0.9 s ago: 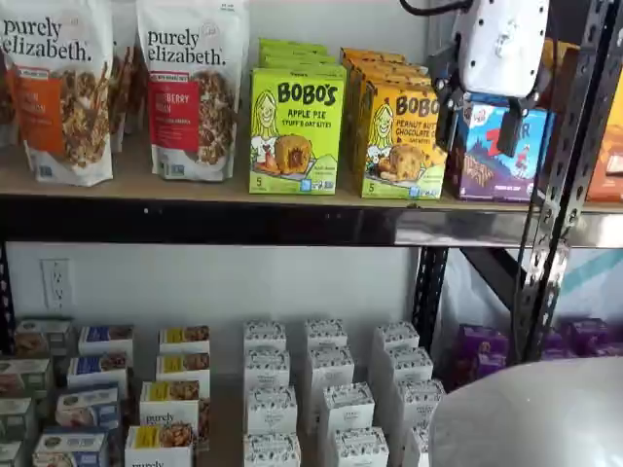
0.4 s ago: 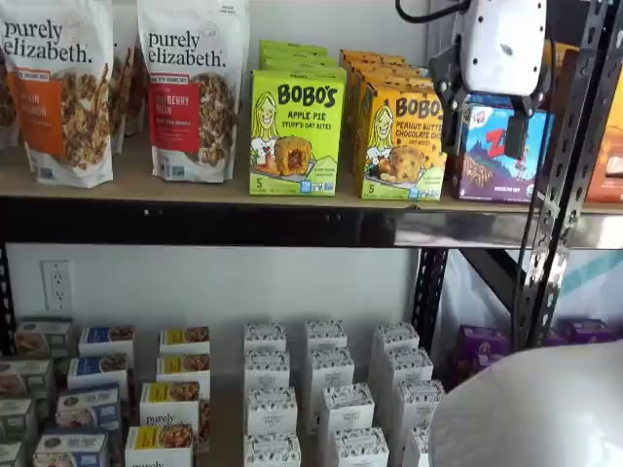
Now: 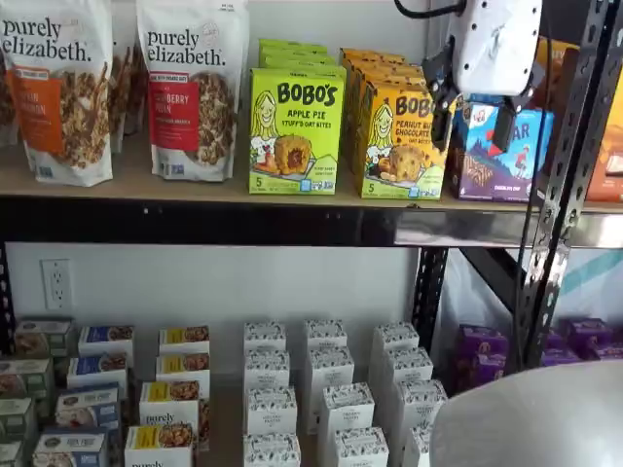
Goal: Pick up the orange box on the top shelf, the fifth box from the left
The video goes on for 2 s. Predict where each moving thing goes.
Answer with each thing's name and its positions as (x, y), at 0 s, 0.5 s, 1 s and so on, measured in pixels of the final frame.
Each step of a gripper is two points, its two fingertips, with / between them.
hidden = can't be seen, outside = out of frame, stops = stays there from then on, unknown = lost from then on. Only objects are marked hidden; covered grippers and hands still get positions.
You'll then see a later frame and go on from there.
robot gripper: (439, 144)/(500, 150) (423, 127)/(484, 131) (418, 121)/(476, 125) (412, 111)/(468, 116) (398, 97)/(454, 101)

